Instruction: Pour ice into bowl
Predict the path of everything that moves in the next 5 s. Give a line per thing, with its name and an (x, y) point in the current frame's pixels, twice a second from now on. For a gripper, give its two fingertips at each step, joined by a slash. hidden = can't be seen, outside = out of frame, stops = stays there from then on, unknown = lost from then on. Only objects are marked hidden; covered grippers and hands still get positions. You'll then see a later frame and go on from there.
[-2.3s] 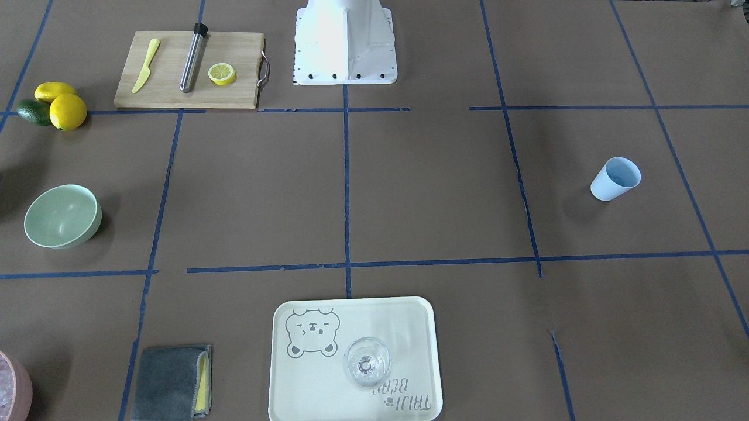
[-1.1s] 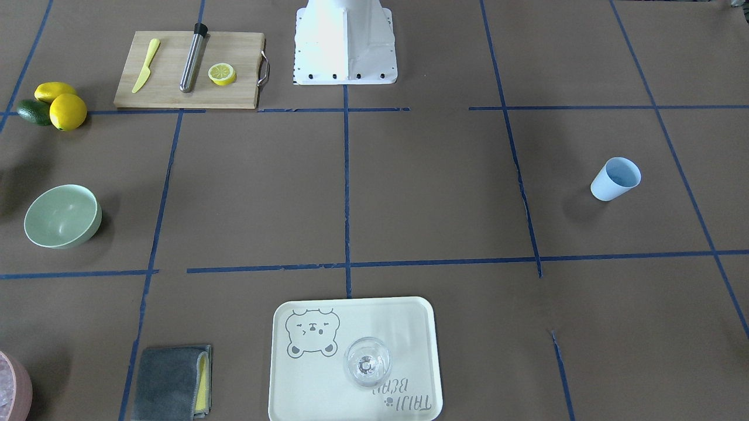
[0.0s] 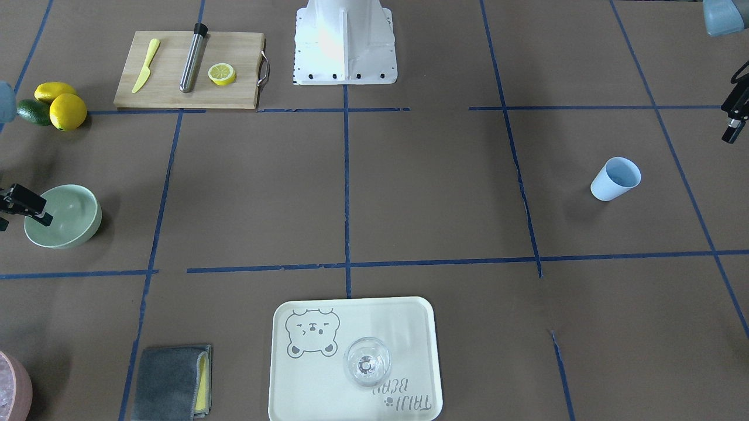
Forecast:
green bowl: (63, 216) (63, 216) (72, 211) (82, 206) (130, 194) (207, 180) (290, 166) (360, 156) (373, 157) (385, 158) (399, 162)
robot's left gripper: outside/(729, 142) outside/(719, 137) outside/(706, 141) (709, 151)/(665, 143) (663, 144)/(624, 138) (638, 146)/(601, 144) (637, 151)/(601, 150) (635, 167)/(598, 168) (632, 178)/(595, 180) (622, 187)/(586, 190) (622, 190)/(592, 192)
robot's right gripper: (49, 224)/(8, 229) (52, 224)/(15, 228) (55, 225)/(38, 227) (58, 218)/(56, 219) (91, 202)/(89, 202) (201, 182)/(199, 182) (284, 161)/(281, 161) (335, 163)/(333, 163) (354, 167)/(352, 167) (360, 166)/(358, 166) (364, 162)/(362, 163)

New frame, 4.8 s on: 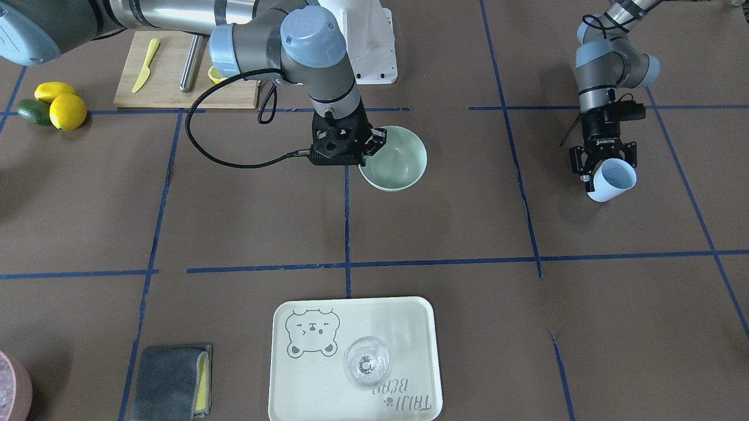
green bowl: (393, 159) (411, 169) (424, 176) (427, 179) stops
light blue cup: (612, 180) (613, 171) (612, 163) (604, 157) (590, 153) (563, 157) (538, 158) (513, 158) (492, 158) (481, 157) (479, 158)
pile of ice cubes: hidden hidden hidden hidden hidden hidden hidden hidden hidden (453, 170) (435, 182)
robot's left gripper: (624, 188)/(589, 191) (618, 185)/(590, 185) (624, 178)/(594, 177) (618, 173)/(585, 171) (609, 166)/(572, 166) (588, 170)/(551, 174) (553, 167)/(520, 173) (519, 162)/(494, 172) (506, 163)/(495, 173) (485, 161)/(487, 170) (483, 163)/(490, 171)
robot's right gripper: (363, 164)/(361, 164) (374, 167)/(372, 167) (399, 183)/(397, 183) (416, 180)/(395, 181) (385, 180)/(343, 184) (318, 188)/(276, 194) (285, 189)/(243, 196) stops

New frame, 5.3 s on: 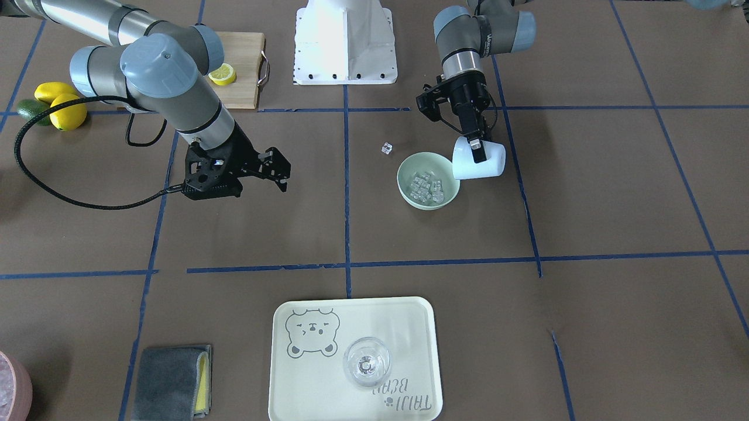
light blue cup: (477, 159) (474, 157) (471, 154) (469, 152) (472, 151) (483, 153) (537, 165) (568, 171) (598, 176) (618, 183) (625, 190)
robot's left gripper: (481, 163)/(490, 170) (478, 157)/(487, 166) (475, 154)/(476, 162) (481, 163)/(468, 167) (490, 165)/(467, 166) (511, 166)/(481, 165) (551, 176)/(517, 180) (594, 185)/(558, 192) (622, 187)/(587, 193) (632, 194)/(598, 199) (638, 201)/(604, 205)
robot's right gripper: (283, 189)/(241, 195) (286, 188)/(244, 194) (292, 185)/(250, 190) (298, 183)/(257, 188) (313, 175)/(272, 180) (326, 169)/(285, 173) (357, 172)/(317, 175) (398, 179)/(359, 181) (416, 179)/(378, 181) (412, 182)/(393, 184) (409, 185)/(407, 186)

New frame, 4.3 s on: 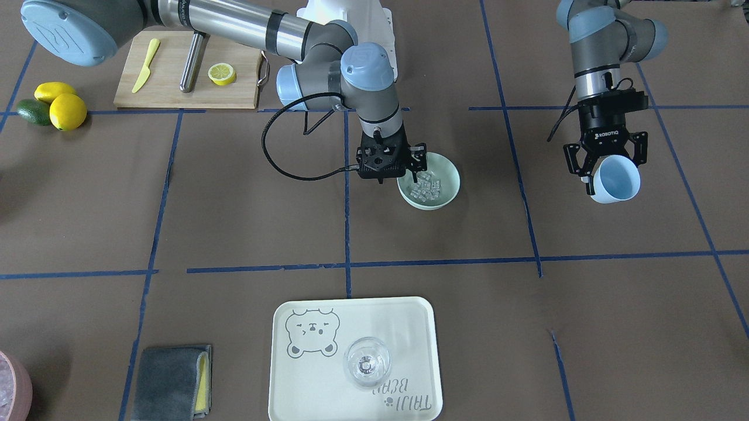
green bowl: (428, 181) (434, 180) (426, 177) (367, 171) (306, 168) (271, 169) (252, 172) (224, 173) (185, 169) (145, 165) (104, 179)
light blue cup: (614, 179) (621, 186) (635, 191) (644, 186) (630, 182) (621, 180) stops
pile of ice cubes: (426, 188) (431, 185) (422, 181) (367, 175) (309, 172) (275, 173) (257, 177) (230, 177) (193, 173) (157, 169) (118, 182)
robot's left gripper: (628, 191)/(594, 196) (635, 197)/(602, 202) (644, 202)/(611, 207) (661, 198)/(631, 203) (638, 192)/(610, 196) (631, 191)/(603, 194) (636, 186)/(598, 190) (649, 173)/(609, 177) (674, 164)/(627, 167) (725, 187)/(666, 192) outside/(717, 211)
robot's right gripper: (416, 180)/(382, 182) (408, 184)/(404, 184) (403, 185)/(401, 185) (337, 177)/(335, 177) (271, 176)/(269, 176) (243, 177)/(241, 177) (222, 183)/(220, 183) (202, 178)/(199, 178) (167, 170)/(165, 170) (107, 176)/(104, 177) (57, 195)/(54, 195)

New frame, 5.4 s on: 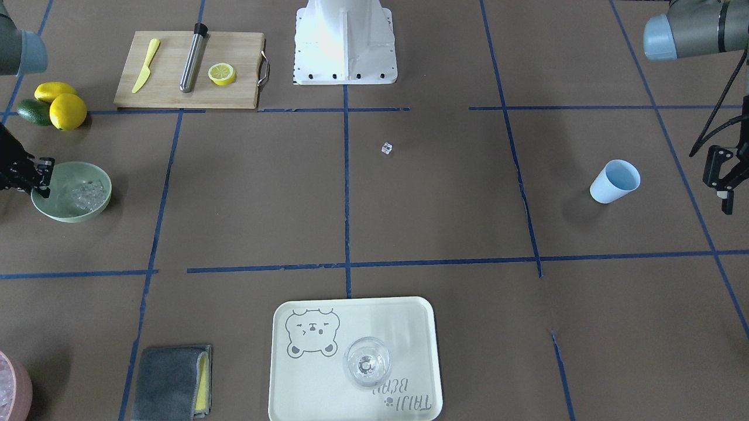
robot's left gripper: outside/(730, 214) outside/(747, 217) outside outside outside stops
robot's right gripper: (46, 196)/(39, 197) (9, 197)/outside outside outside outside outside outside outside outside stops

